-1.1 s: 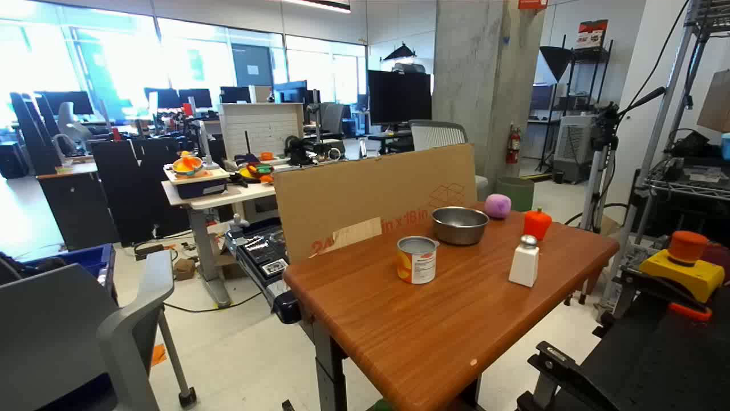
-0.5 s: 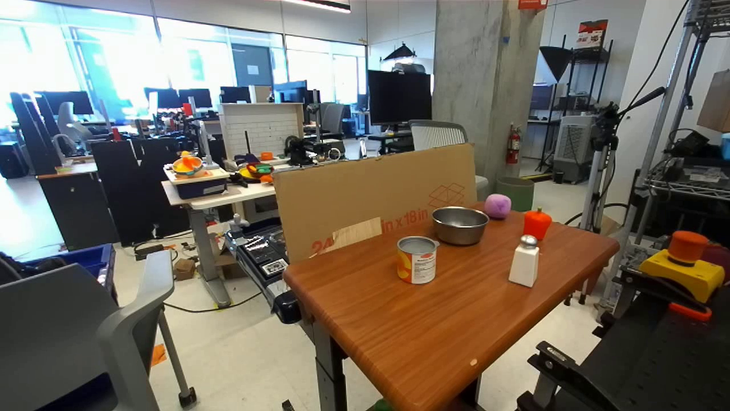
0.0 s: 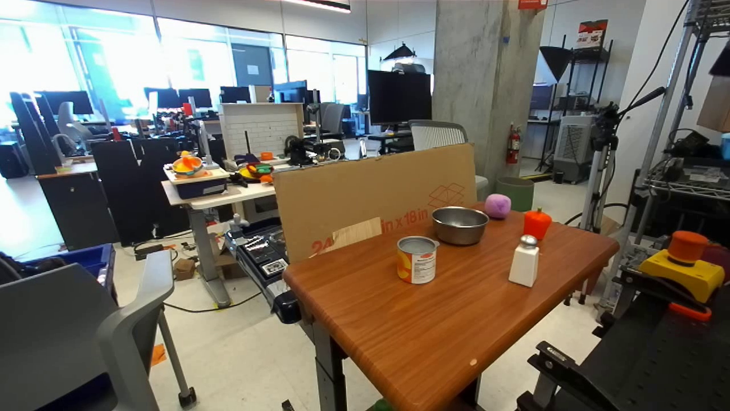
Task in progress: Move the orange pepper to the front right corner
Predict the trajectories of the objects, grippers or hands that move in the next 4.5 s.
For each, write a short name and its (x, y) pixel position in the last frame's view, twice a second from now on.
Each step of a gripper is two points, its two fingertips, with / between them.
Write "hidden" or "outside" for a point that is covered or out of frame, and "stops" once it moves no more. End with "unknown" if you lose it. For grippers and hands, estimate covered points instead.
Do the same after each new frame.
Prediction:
orange toy pepper: (537, 225) (537, 225) (537, 225) (537, 225) (537, 225) (547, 220) (570, 214) (596, 220) stops
gripper: outside/(723, 79) (670, 152)/(638, 157) (622, 209)/(587, 218) (566, 222)/(532, 231) (548, 225)/(520, 232) (543, 228)/(527, 232) (571, 216)/(555, 221) (601, 229)/(585, 235) (607, 227)/(582, 237) (599, 205)/(568, 218)

